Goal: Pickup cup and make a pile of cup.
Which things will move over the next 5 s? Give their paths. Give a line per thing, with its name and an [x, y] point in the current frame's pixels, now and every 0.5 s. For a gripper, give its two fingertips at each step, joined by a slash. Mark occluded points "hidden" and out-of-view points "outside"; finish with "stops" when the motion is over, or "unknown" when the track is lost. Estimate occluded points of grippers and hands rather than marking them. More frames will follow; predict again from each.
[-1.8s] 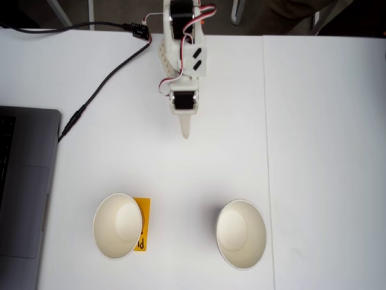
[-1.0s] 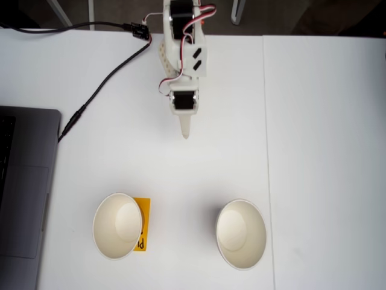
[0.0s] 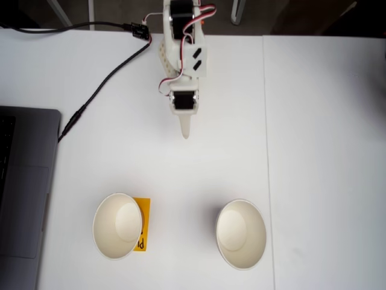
white robot gripper: [186, 137]/[186, 138] [184, 140]/[184, 140] [182, 142]/[182, 141] [175, 154]/[176, 150] [139, 192]/[143, 177] [110, 217]/[128, 188] [112, 214]/[129, 183] [113, 211]/[131, 178] [115, 209]/[132, 174] [117, 213]/[133, 175] [116, 221]/[132, 183]

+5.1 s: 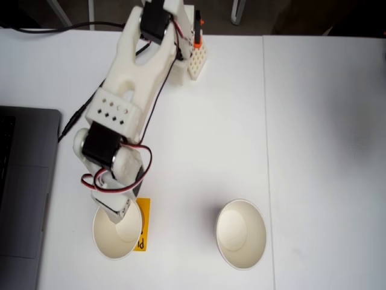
brown paper cup with yellow note: [118, 227] [118, 227] [118, 227] [117, 228] [115, 230] [116, 229] [124, 225] [156, 222] [206, 218] [240, 211] [244, 207]
white robot gripper: [116, 222]/[132, 184] [118, 226]/[133, 188] [122, 228]/[134, 192] [124, 220]/[131, 200] [122, 217]/[125, 208] [121, 215]/[124, 209] [129, 207]/[131, 201] [160, 199]/[161, 193] [205, 200]/[205, 193] [234, 191]/[232, 185] [238, 185]/[236, 179]

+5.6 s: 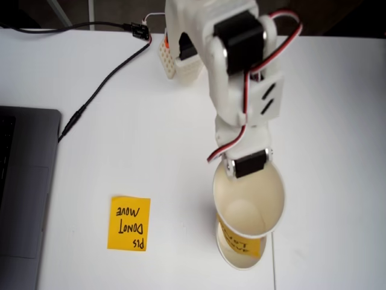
brown paper cup with yellow note: [249, 202] [261, 207] [259, 213] [258, 217] [248, 223] [249, 222] [250, 222] [253, 220] [253, 222] [245, 234] [245, 234]
white robot gripper: [242, 176]/[240, 170] [254, 181]/[252, 175] [254, 187]/[252, 181] [252, 190]/[249, 184] [243, 195]/[241, 189] [244, 194]/[242, 188] [245, 194]/[243, 188] [248, 193]/[245, 186] [251, 199]/[248, 184] [252, 224]/[245, 181] [227, 228]/[222, 182]

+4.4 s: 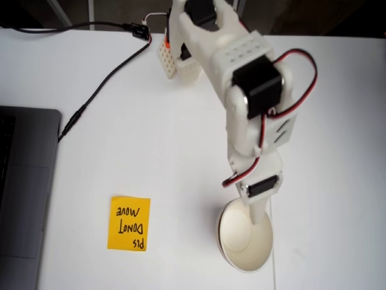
white robot gripper: [256, 223]/[249, 180] [236, 230]/[231, 184] [193, 221]/[193, 176] [176, 223]/[178, 179] [176, 207]/[178, 170] [174, 197]/[176, 164] [173, 184]/[175, 157] [175, 166]/[177, 151] [179, 143]/[179, 145] [182, 140]/[182, 141] [184, 139]/[184, 140]

